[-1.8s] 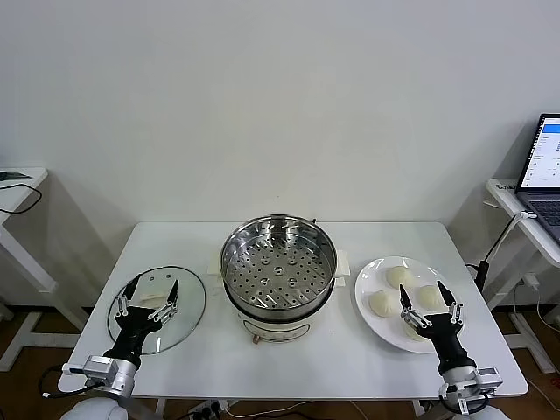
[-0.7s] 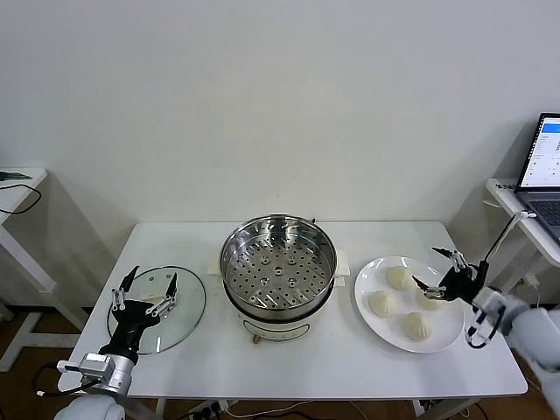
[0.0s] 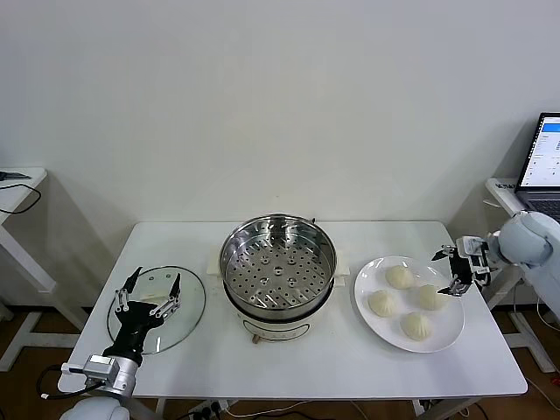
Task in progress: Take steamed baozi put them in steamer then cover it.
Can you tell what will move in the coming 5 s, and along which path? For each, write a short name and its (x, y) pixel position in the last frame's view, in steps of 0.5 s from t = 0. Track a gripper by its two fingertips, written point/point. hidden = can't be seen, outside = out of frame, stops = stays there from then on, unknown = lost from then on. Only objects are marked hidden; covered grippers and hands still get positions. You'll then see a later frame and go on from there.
white baozi: (400, 277) (400, 277) (400, 277) (400, 277) (398, 277) (404, 265) (372, 245) (331, 224) (298, 225) (282, 238) (279, 245)
robot's left gripper: (138, 267)/(179, 273) (134, 271)/(174, 276) (134, 273)/(174, 278) (134, 274)/(174, 279) (134, 274)/(174, 279) (134, 273)/(174, 278) (133, 271)/(173, 277) (122, 271)/(163, 277) (112, 273)/(154, 279) (108, 274)/(149, 279) (107, 275)/(148, 280)
robot's right gripper: (431, 262)/(438, 292) (409, 266)/(418, 294) (404, 263)/(412, 290) (401, 264)/(408, 289) (401, 265)/(408, 288) (404, 245)/(416, 268) (370, 216)/(396, 231) (304, 214)/(332, 219) (277, 230)/(303, 234) (271, 240)/(296, 244) (268, 233)/(300, 241)

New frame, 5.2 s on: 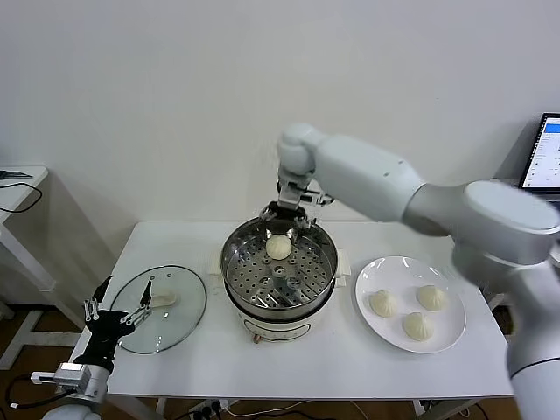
white baozi: (382, 304) (382, 304) (382, 304) (382, 304) (382, 304) (382, 304) (382, 303) (384, 301) (385, 286) (365, 257) (313, 244)
robot's left gripper: (108, 276)/(150, 281) (111, 276)/(153, 281) (114, 276)/(156, 281) (117, 276)/(159, 282) (117, 278)/(158, 283) (117, 279)/(158, 284) (118, 280)/(159, 284) (119, 279)/(160, 284) (120, 276)/(161, 282) (115, 271)/(157, 277) (107, 269)/(150, 274)
robot's right gripper: (286, 215)/(319, 228) (370, 231)/(396, 259) (392, 266)/(405, 297) (393, 280)/(402, 310) (389, 288)/(396, 317) (385, 290)/(391, 319) (383, 291)/(389, 318) (386, 291)/(392, 316) (389, 267)/(395, 295) (358, 235)/(364, 264) (297, 232)/(302, 259)

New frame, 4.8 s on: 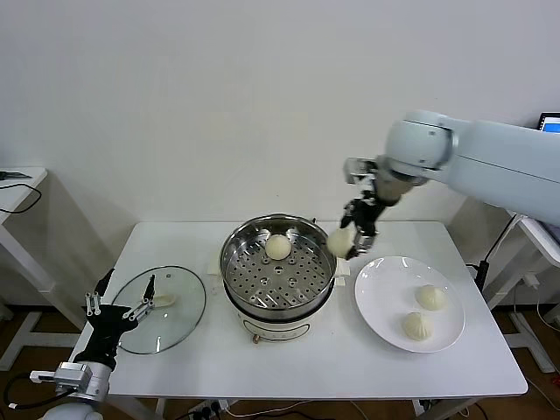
white baozi: (341, 242) (280, 247) (251, 263) (250, 265) stops
white baozi: (417, 326) (417, 326) (417, 326) (417, 326) (417, 326) (417, 326) (417, 326) (417, 326) (417, 326) (417, 325) (416, 309)
robot's left gripper: (110, 269)/(153, 275) (105, 270)/(148, 275) (101, 272)/(143, 277) (100, 274)/(143, 278) (105, 273)/(148, 278) (114, 275)/(156, 281) (119, 277)/(160, 284) stops
robot's right gripper: (325, 231)/(331, 259) (273, 239)/(277, 265) (251, 254)/(255, 279) (256, 246)/(261, 275) (335, 234)/(344, 265) (404, 274)/(417, 307) (419, 299)/(432, 330) (415, 306)/(427, 338) (414, 310)/(426, 341) (415, 314)/(425, 339) (412, 293)/(422, 318)

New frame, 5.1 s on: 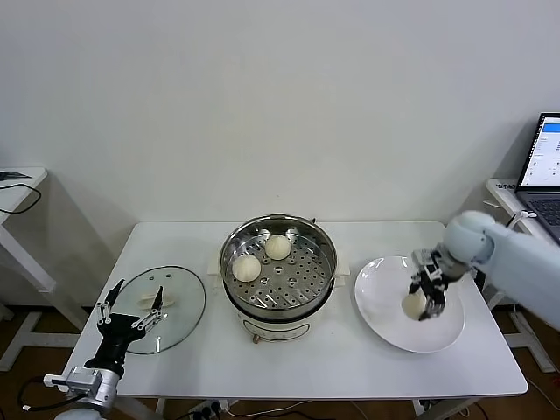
white baozi: (416, 305) (388, 238) (334, 239) (293, 252) (278, 278) (274, 291) stops
robot's left gripper: (121, 279)/(161, 286) (118, 277)/(159, 284) (112, 277)/(154, 283) (108, 278)/(149, 283) (106, 279)/(148, 285) (105, 281)/(146, 286) (104, 281)/(146, 286) (109, 279)/(151, 285) (114, 278)/(156, 284) stops
robot's right gripper: (408, 280)/(419, 306) (368, 222)/(388, 245) (306, 223)/(334, 234) (273, 261)/(303, 264) (263, 285)/(293, 285) (263, 296)/(293, 295) (267, 277)/(304, 280) (352, 245)/(385, 268) (414, 262)/(435, 292) (429, 275)/(443, 304) (433, 278)/(445, 307)

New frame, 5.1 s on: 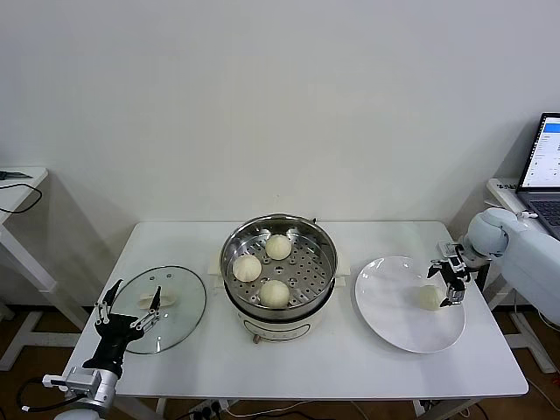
white baozi: (431, 297) (431, 297) (429, 294) (426, 279) (396, 267) (347, 257) (308, 251) (306, 263) (305, 270) stops
robot's left gripper: (118, 280)/(159, 286) (118, 281)/(158, 287) (117, 282)/(158, 288) (119, 280)/(159, 286) (117, 277)/(158, 284) (110, 274)/(152, 280) (101, 273)/(144, 279) (99, 275)/(141, 280) (99, 276)/(141, 282) (105, 276)/(147, 282) (113, 272)/(155, 279)
robot's right gripper: (434, 278)/(445, 308) (433, 283)/(444, 312) (431, 287)/(441, 311) (432, 274)/(441, 298) (396, 240)/(405, 267) (342, 229)/(350, 256) (308, 240)/(315, 265) (310, 253)/(316, 278) (306, 251)/(313, 281) (326, 228)/(329, 259) (350, 188)/(336, 218)

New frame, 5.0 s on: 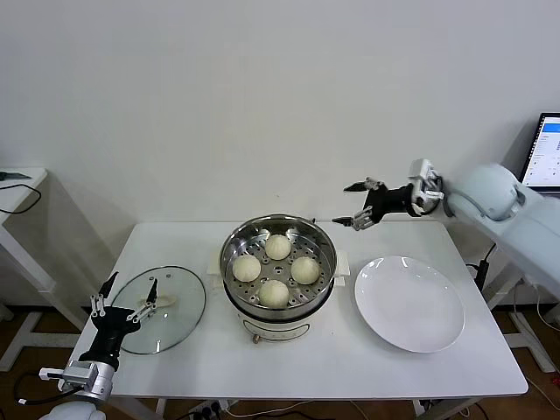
glass lid with white handle: (157, 310) (157, 310) (157, 310) (157, 310) (157, 310) (157, 310) (157, 310) (157, 310) (155, 308) (143, 302) (115, 283)
robot's left gripper: (113, 272)/(155, 279) (126, 268)/(166, 276) (133, 271)/(173, 281) (138, 282)/(165, 301) (136, 294)/(146, 316) (140, 283)/(148, 305) (149, 277)/(156, 299) (155, 270)/(161, 291) (158, 276)/(161, 284) (149, 273)/(151, 276) (116, 245)/(118, 248)
robot's right gripper: (350, 188)/(336, 218) (401, 173)/(369, 190) (438, 241)/(402, 244) (441, 265)/(405, 262) (438, 272)/(403, 268) (440, 273)/(404, 269) (439, 276)/(403, 272) (439, 279)/(403, 275) (437, 280)/(401, 277) (438, 278)/(402, 274) (438, 275)/(402, 272)

